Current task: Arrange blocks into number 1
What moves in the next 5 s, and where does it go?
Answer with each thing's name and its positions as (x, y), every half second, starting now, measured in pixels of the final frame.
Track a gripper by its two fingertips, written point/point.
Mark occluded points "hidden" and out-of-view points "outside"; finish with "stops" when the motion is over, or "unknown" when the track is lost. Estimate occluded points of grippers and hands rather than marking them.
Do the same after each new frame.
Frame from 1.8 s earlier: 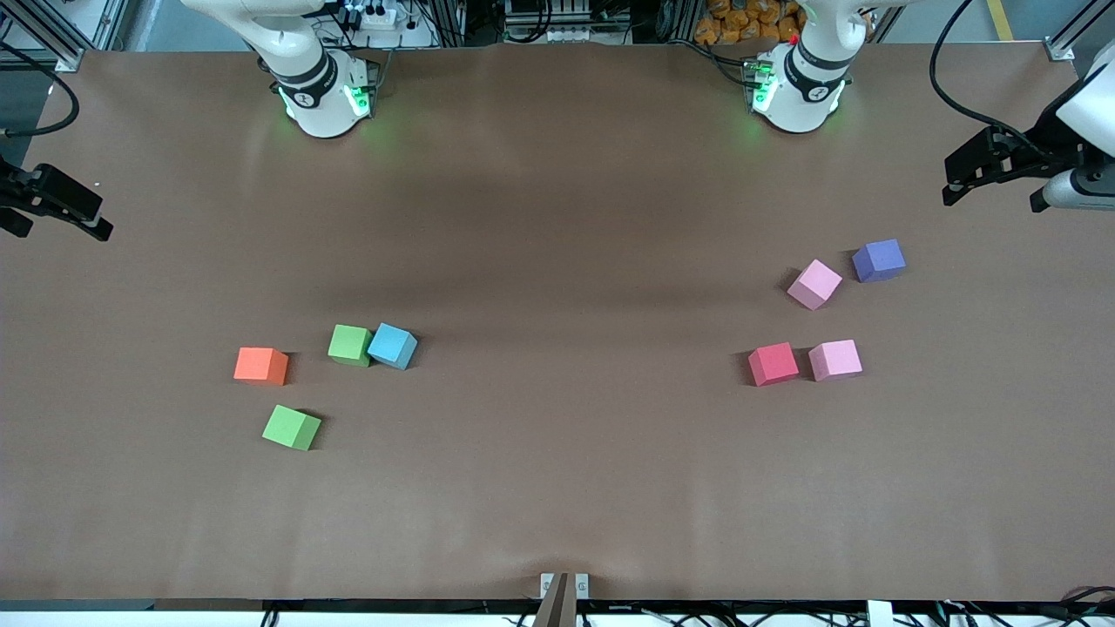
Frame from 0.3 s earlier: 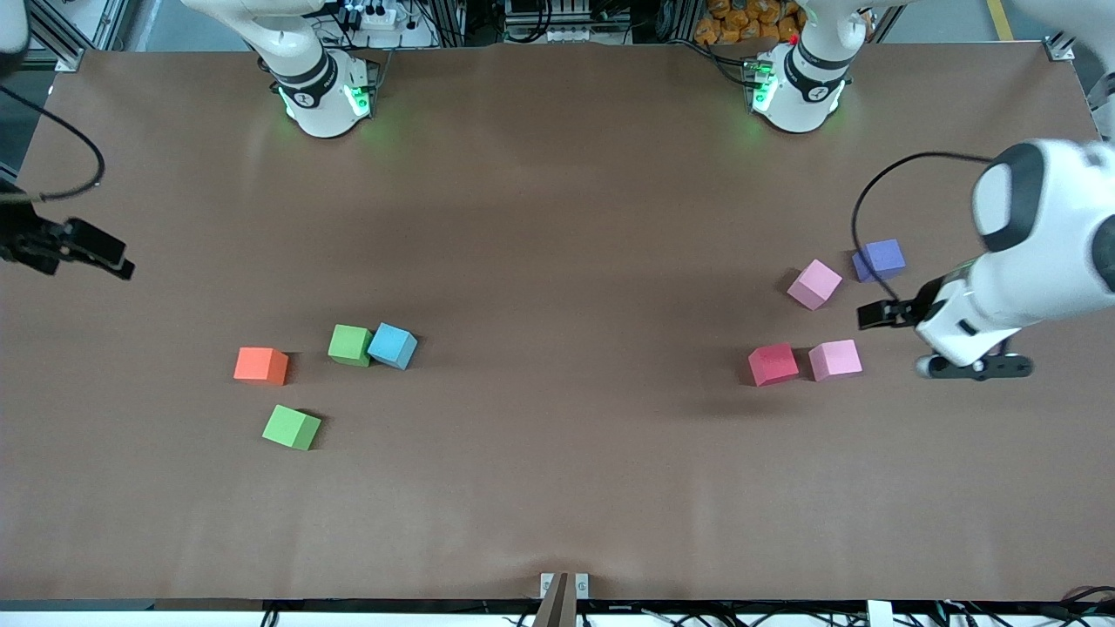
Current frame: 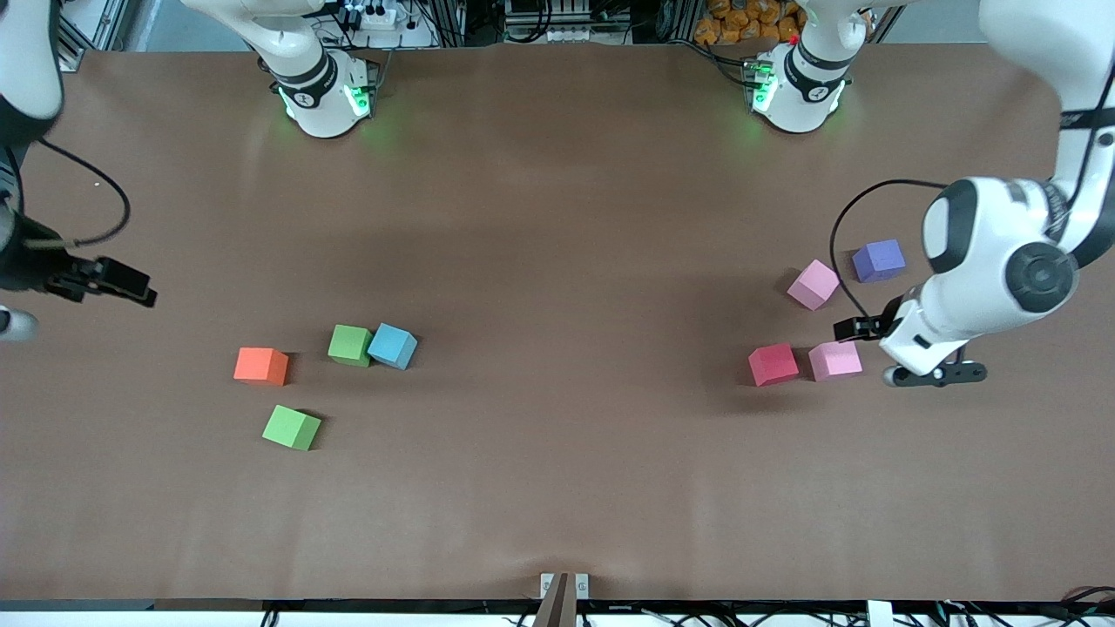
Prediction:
pink block: (834, 359) (834, 359) (834, 359) (834, 359) (835, 357) (835, 351) (836, 346) (751, 303) hidden hidden hidden
orange block: (261, 366) (261, 366) (261, 366) (261, 366) (261, 366) (261, 366) (261, 366) (261, 366) (239, 374) (241, 376) (262, 373)
robot's left gripper: (841, 339)/(894, 335) (829, 354)/(878, 350) (833, 362)/(881, 357) (822, 365)/(869, 359) (815, 364)/(860, 357) (821, 365)/(849, 360) (831, 356)/(862, 351) (728, 314)/(759, 307) (642, 252)/(671, 244) (574, 202)/(601, 195) (537, 160)/(564, 158)
robot's right gripper: (88, 297)/(153, 301) (128, 337)/(185, 344) (180, 359)/(230, 365) (207, 360)/(253, 366) (220, 368)/(265, 371) (227, 369)/(271, 372) (236, 366)/(278, 369) (244, 366)/(273, 368) (230, 374)/(261, 376) (192, 376)/(227, 378) (237, 370)/(272, 376)

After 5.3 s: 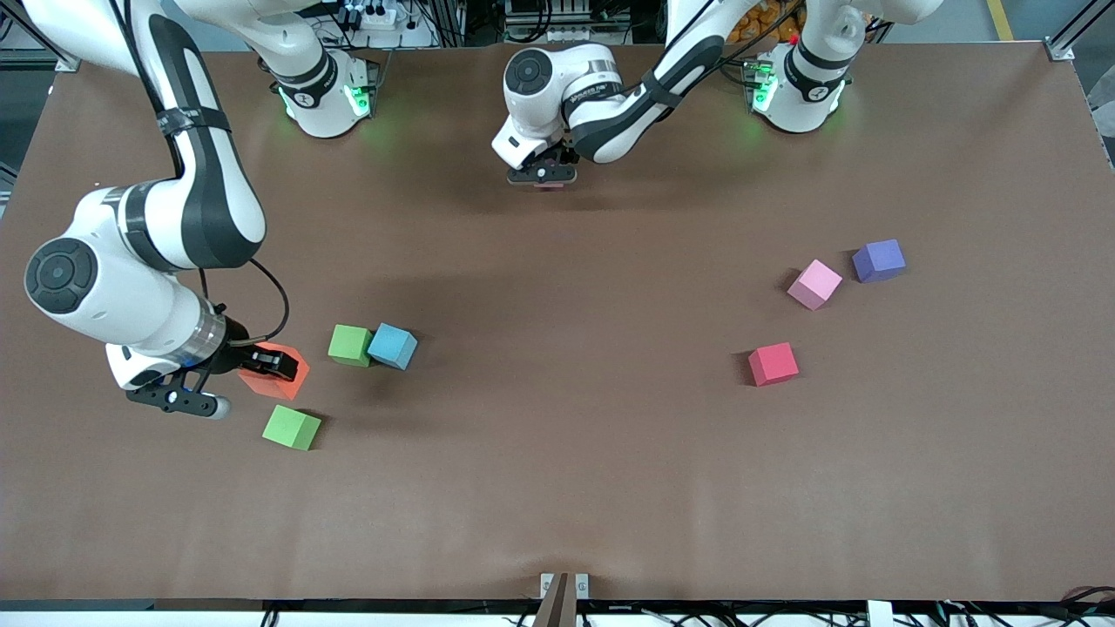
orange block: (275, 371) (303, 362) (344, 345) (387, 316) (468, 271) (524, 237) (547, 221) (549, 213) (549, 206) stops
robot's left gripper: (533, 166)/(560, 165) (534, 173)/(560, 172) (526, 178)/(567, 177) (544, 216)/(590, 207) (642, 311)/(688, 296) (776, 366)/(821, 347) (790, 393)/(833, 373) (748, 385)/(791, 367) (747, 379)/(791, 362) (757, 374)/(802, 357) (756, 375)/(801, 358)
robot's right gripper: (257, 368)/(291, 375) (290, 362)/(324, 367) (326, 343)/(359, 349) (370, 312)/(401, 320) (458, 261)/(490, 267) (518, 224)/(548, 226) (532, 217)/(561, 218) (529, 210)/(558, 211) (532, 203)/(561, 203) stops

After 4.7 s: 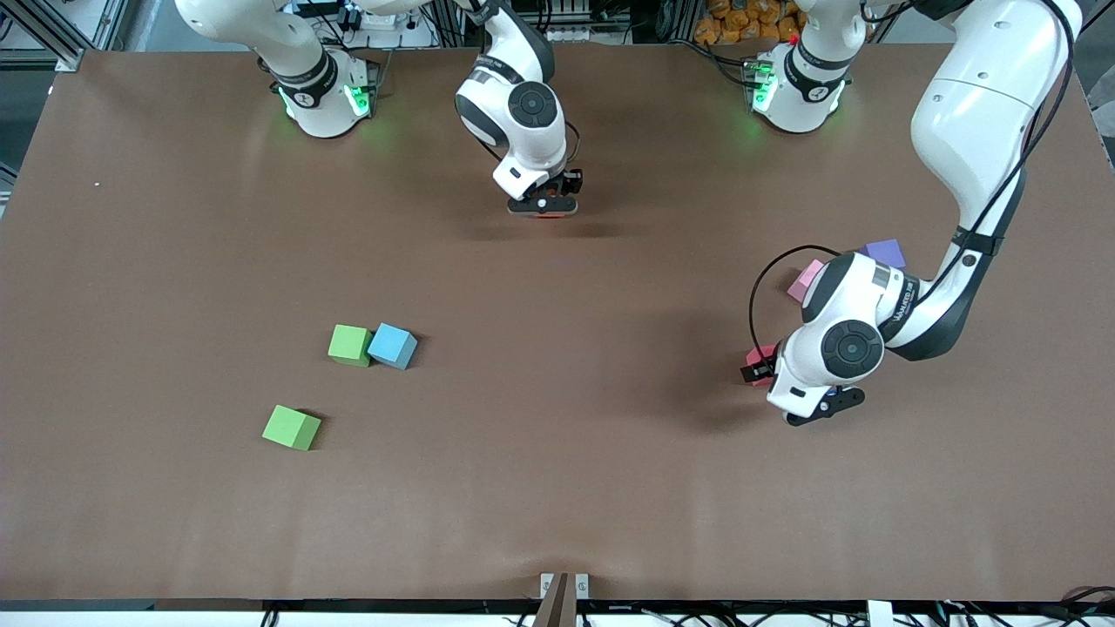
red block: (770, 364) (770, 364) (769, 364) (764, 361) (711, 342) (627, 290) (576, 269) (554, 244) (549, 230) stops
robot's left gripper: (755, 371)/(800, 355) (751, 377)/(796, 362) (743, 373)/(786, 361) (750, 370)/(779, 363) (702, 346)/(732, 337) (596, 298)/(626, 291) (550, 270)/(579, 266) (533, 242)/(561, 240) (530, 235)/(557, 234) stops
robot's right gripper: (533, 197)/(562, 196) (526, 195)/(568, 194) (521, 198)/(565, 199) (445, 234)/(494, 242) (325, 301)/(376, 311) (269, 346)/(322, 357) (252, 375)/(299, 389) (246, 396)/(292, 409) (259, 399)/(302, 412) (266, 396)/(306, 411) (270, 398)/(308, 415)

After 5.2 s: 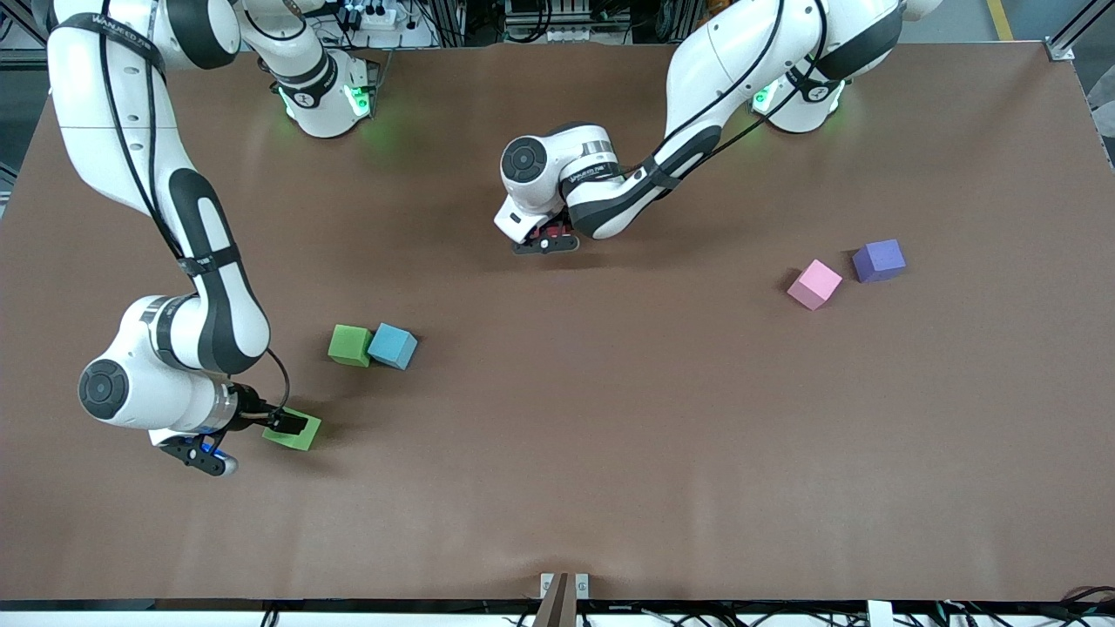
green block: (291, 427) (291, 427) (291, 427) (292, 428) (294, 431) (339, 406) (435, 350) (527, 298) (538, 272) (539, 267) (549, 257)
robot's left gripper: (533, 228)/(567, 225) (523, 235)/(565, 229) (525, 254)/(570, 244) (586, 311)/(630, 291) (661, 335)/(703, 313) (732, 325)/(775, 303) (793, 315)/(833, 288) (830, 318)/(864, 287) (816, 313)/(847, 280) (808, 305)/(838, 273) (809, 303)/(839, 271)
robot's right gripper: (263, 405)/(302, 423) (272, 410)/(310, 427) (274, 413)/(309, 427) (280, 416)/(305, 425) (279, 427)/(305, 435) (318, 393)/(349, 396) (423, 339)/(454, 340) (510, 289)/(539, 290) (523, 261)/(551, 262) (525, 259)/(552, 259) (534, 248)/(561, 247)

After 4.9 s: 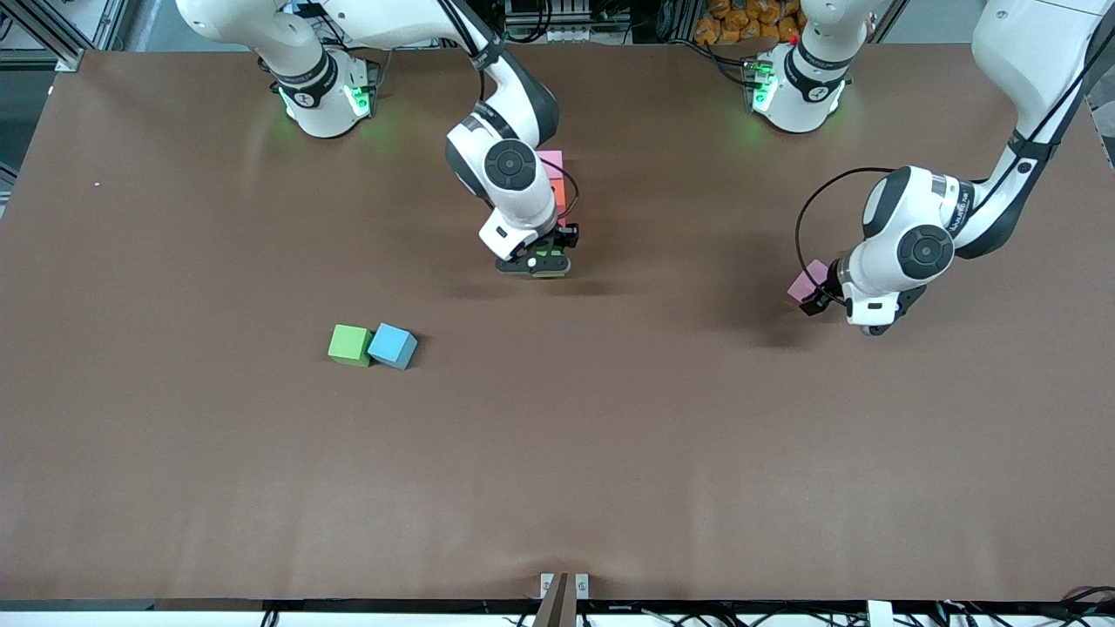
pink block: (814, 284) (814, 284) (814, 284) (799, 300) (727, 313) (671, 313) hidden (571, 294) (569, 292) (557, 286) (551, 280)
robot's left gripper: (808, 303)/(838, 271) (804, 305)/(833, 273) (801, 299)/(822, 277) (789, 311)/(811, 293) (730, 326)/(756, 314) (603, 311)/(631, 304) (562, 312)/(590, 308) (556, 303)/(584, 299) (547, 295)/(575, 292) (537, 288)/(565, 285) (534, 283)/(562, 281)
robot's right gripper: (533, 249)/(560, 249) (538, 243)/(565, 241) (537, 243)/(564, 241) (529, 242)/(572, 240) (495, 263)/(541, 263) (350, 316)/(395, 325) (253, 338)/(303, 342) (163, 316)/(223, 316) (109, 284)/(176, 282) (80, 274)/(149, 271) (62, 265)/(132, 263)

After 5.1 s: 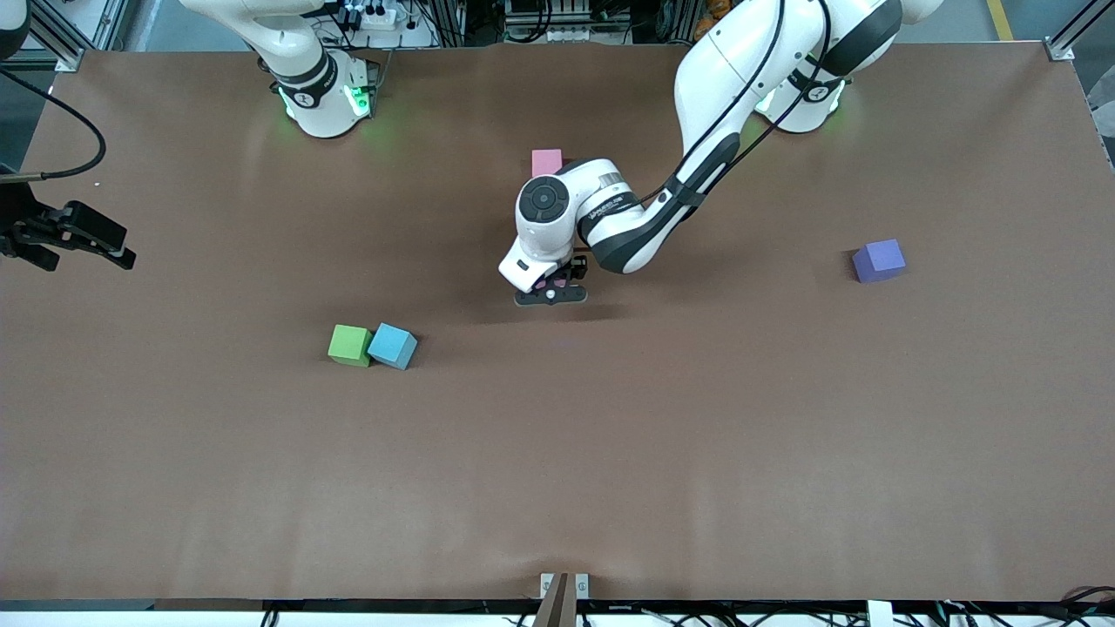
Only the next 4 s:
robot's left gripper: (534, 283)/(562, 281) (531, 283)/(574, 279) (531, 283)/(576, 279) (561, 318)/(610, 306) (677, 360)/(730, 339) (769, 338)/(827, 315) (800, 267)/(862, 249) (875, 218)/(942, 203) (924, 201)/(999, 195)

